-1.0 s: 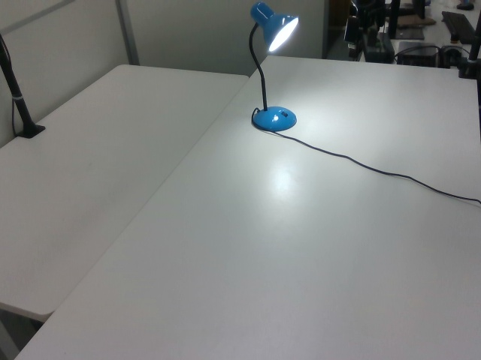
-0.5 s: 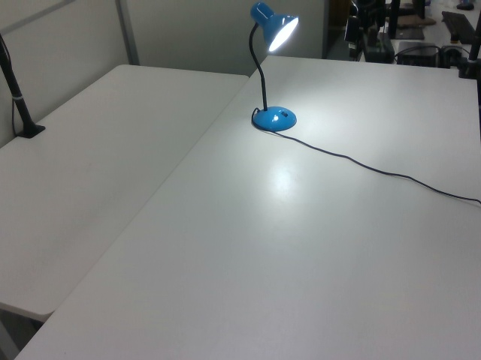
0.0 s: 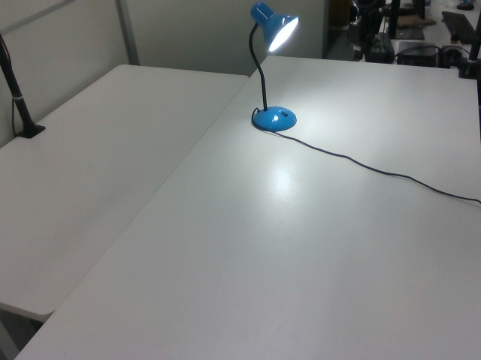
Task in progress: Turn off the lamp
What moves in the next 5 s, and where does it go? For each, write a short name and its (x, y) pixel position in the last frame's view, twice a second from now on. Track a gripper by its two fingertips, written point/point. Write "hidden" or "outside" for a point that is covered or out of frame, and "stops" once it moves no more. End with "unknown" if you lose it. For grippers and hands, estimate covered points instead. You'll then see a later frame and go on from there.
gripper: (366, 53)/(358, 59) (351, 65)/(350, 66) (332, 89)/(331, 90) (315, 106)/(313, 107) (298, 104)/(297, 105) (287, 112)/(287, 112) (284, 114)/(283, 115) (283, 118)/(282, 118) (283, 118)/(282, 119) (282, 116)/(281, 116) (285, 112)/(285, 112)

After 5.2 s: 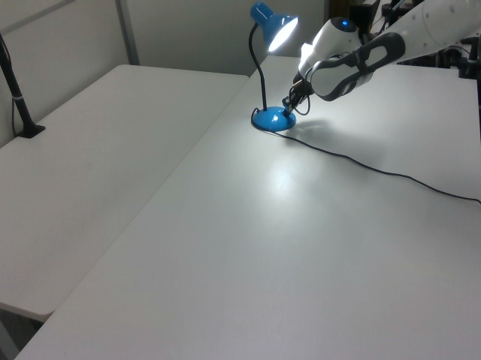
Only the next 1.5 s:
gripper: (286, 114)/(286, 114) (288, 117)/(288, 117) (293, 115)/(291, 116) (341, 74)/(326, 82)

